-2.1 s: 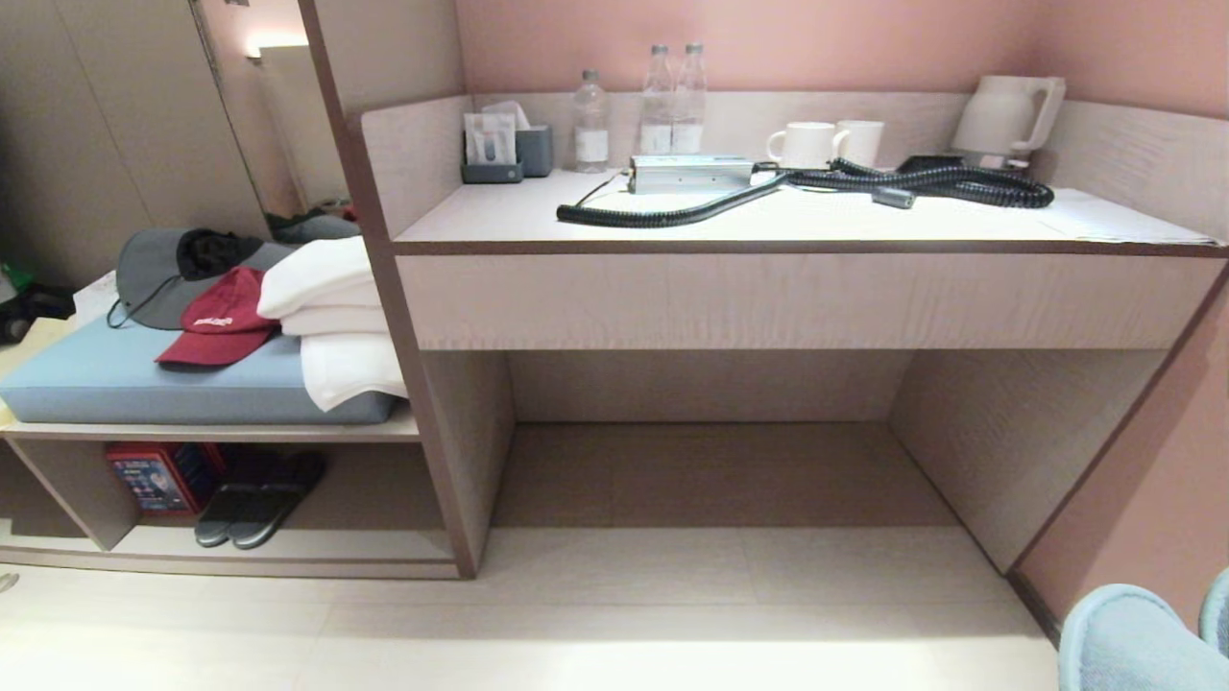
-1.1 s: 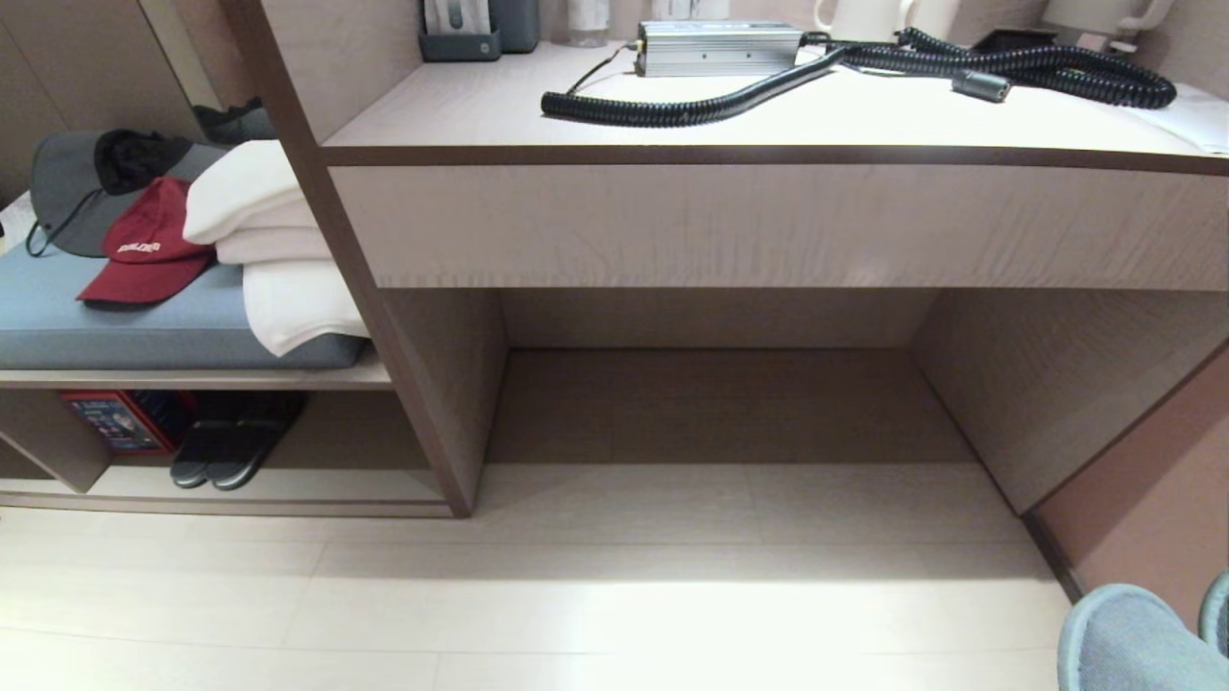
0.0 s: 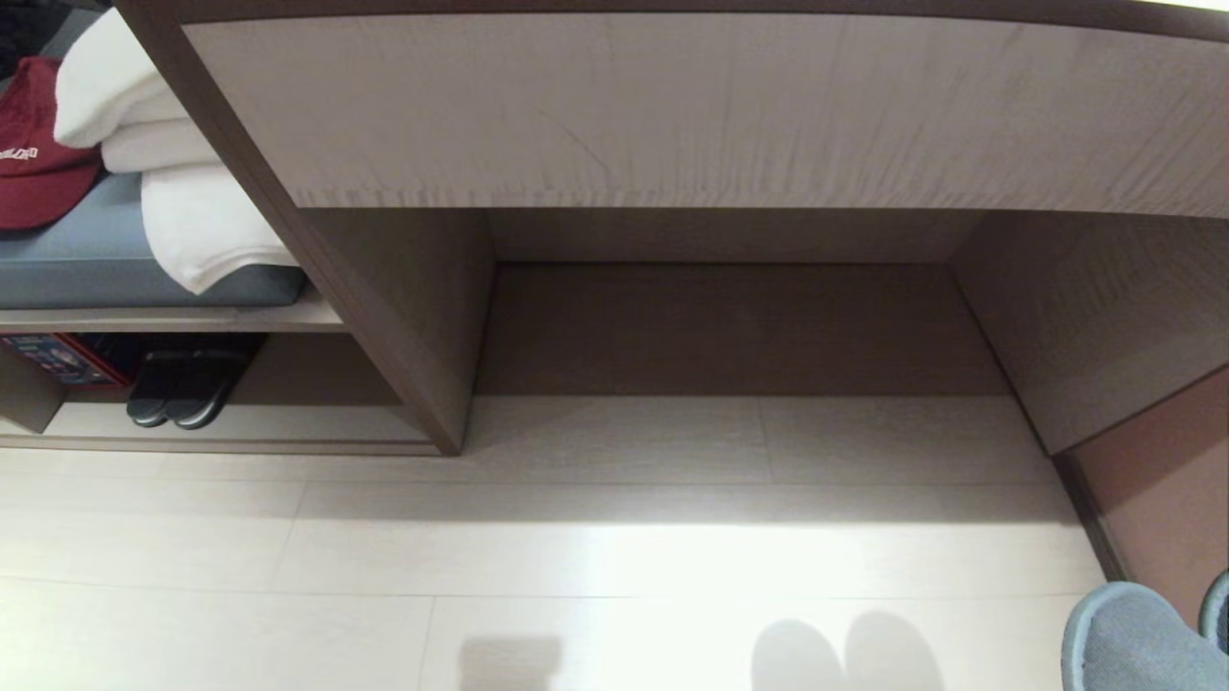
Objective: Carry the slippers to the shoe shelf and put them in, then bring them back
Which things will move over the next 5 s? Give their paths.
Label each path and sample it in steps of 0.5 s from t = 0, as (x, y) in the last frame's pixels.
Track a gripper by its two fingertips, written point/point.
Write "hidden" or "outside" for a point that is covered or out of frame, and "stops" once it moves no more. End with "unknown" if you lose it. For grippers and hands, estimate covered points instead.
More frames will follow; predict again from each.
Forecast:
grey fabric slipper: (1160, 668) (1160, 668) (1160, 668) (1160, 668) (1160, 668) (1159, 667) (1158, 666) (1157, 666) (1158, 666) (1188, 640) (1180, 453)
grey fabric slipper: (1219, 624) (1219, 624) (1219, 624) (1219, 624) (1219, 624) (1219, 623) (1219, 622) (1219, 622) (1219, 622) hidden (1214, 240)

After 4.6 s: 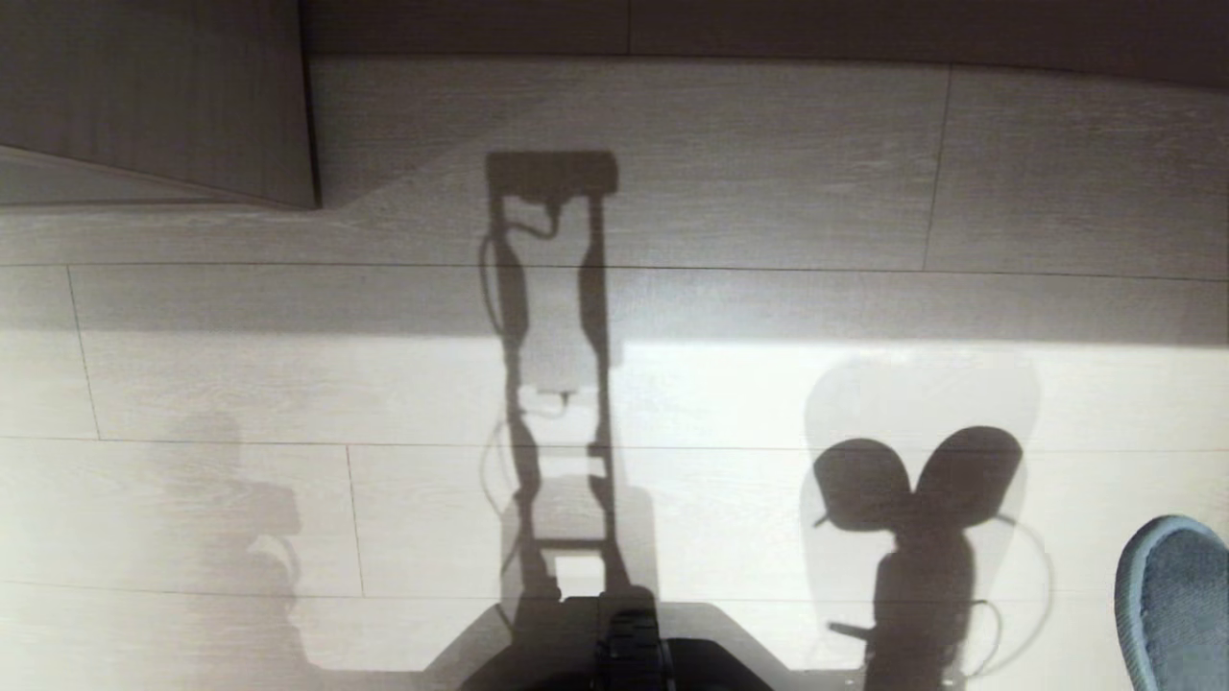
grey fabric slipper: (1194, 633) (1176, 408) (1029, 223) (918, 252) (892, 268) (876, 288) (877, 310) (871, 333) (858, 353) stops
grey fabric slipper: hidden (1214, 240) (1149, 189) (1021, 235) (1010, 248) (1019, 263) (1011, 264) stops
robot's right gripper: outside (1218, 343)/(1223, 343) (1048, 150)/(1052, 150) (952, 210)/(955, 210) (911, 247)/(945, 246) (902, 252)/(966, 250) (910, 256)/(995, 252) (900, 304)/(993, 296) (890, 370)/(985, 352) (882, 411)/(973, 385) (883, 419)/(933, 397)

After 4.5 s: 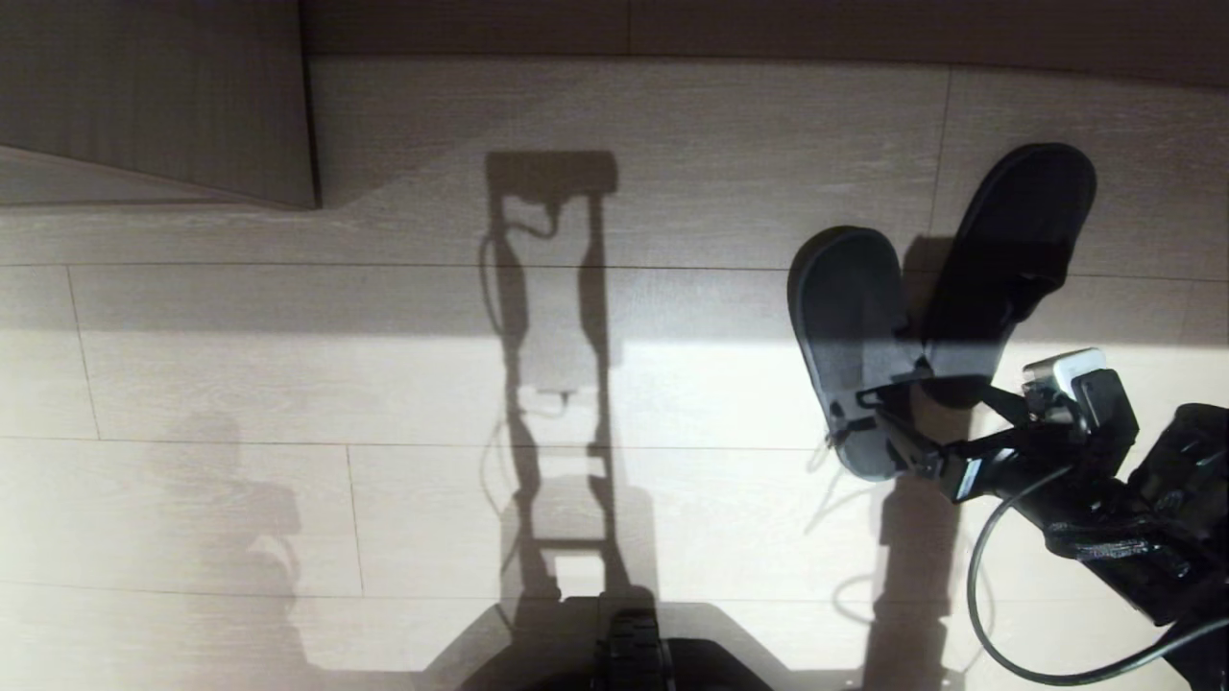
grey fabric slipper: (1006, 271) (1006, 271) (1006, 271) (1002, 273) (980, 284) (970, 289) (964, 292) (966, 301) (962, 337) (957, 358) (968, 344)
robot's right gripper: (881, 412)/(973, 384) (883, 421)/(930, 400) (936, 393)/(939, 392) (982, 346)/(984, 345) (935, 375)/(937, 374) (970, 406)/(973, 405) (985, 370)/(988, 370) (964, 345)/(966, 345) (949, 419)/(952, 418) (965, 403)/(967, 403) (1039, 346)/(1042, 345)

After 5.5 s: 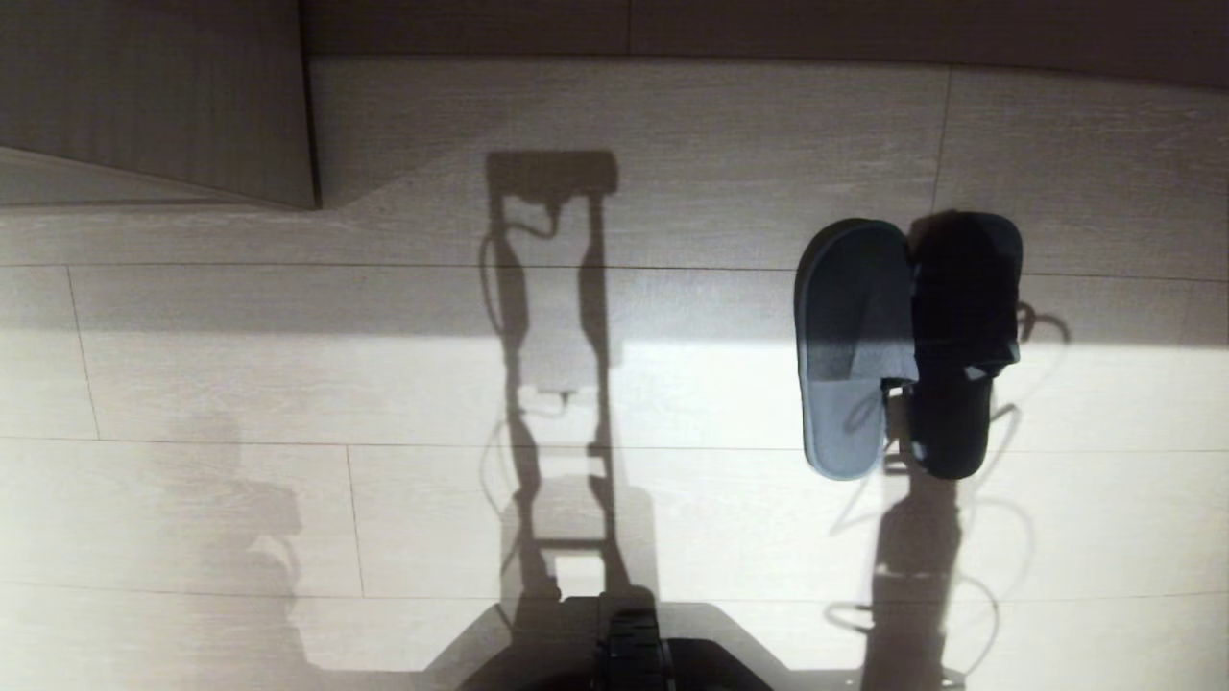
grey fabric slipper: (855, 347) (855, 347) (855, 347) (851, 349) (827, 372) (805, 395) (788, 418) (776, 441) (765, 465) (755, 489) (748, 515)
grey fabric slipper: (962, 342) (962, 342) (962, 342) (959, 343) (924, 366) (891, 390) (867, 414) (849, 438) (834, 461) (820, 486) (810, 512)

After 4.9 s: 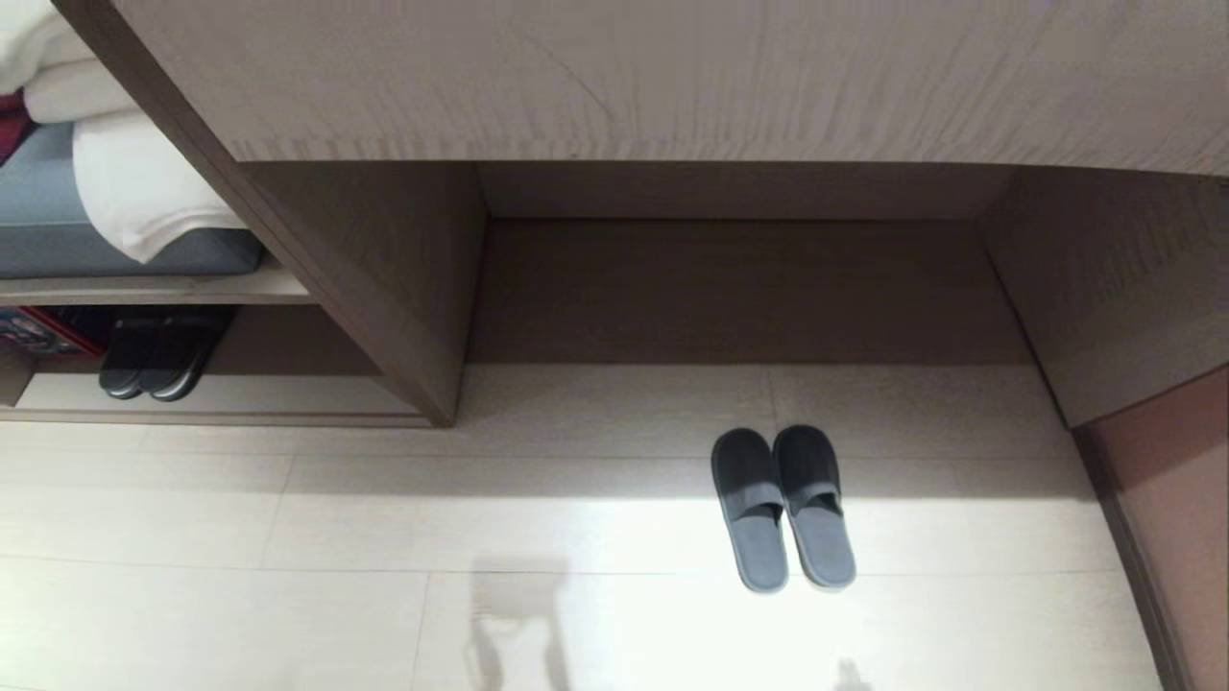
grey fabric slipper: (749, 509) (744, 534) (741, 561) (738, 589) (736, 617) (735, 644) (734, 663) (736, 668) (777, 670) (825, 669) (872, 667)
grey fabric slipper: (812, 505) (805, 530) (800, 557) (796, 584) (793, 612) (791, 641) (789, 661) (791, 666) (833, 668) (879, 667) (925, 665)

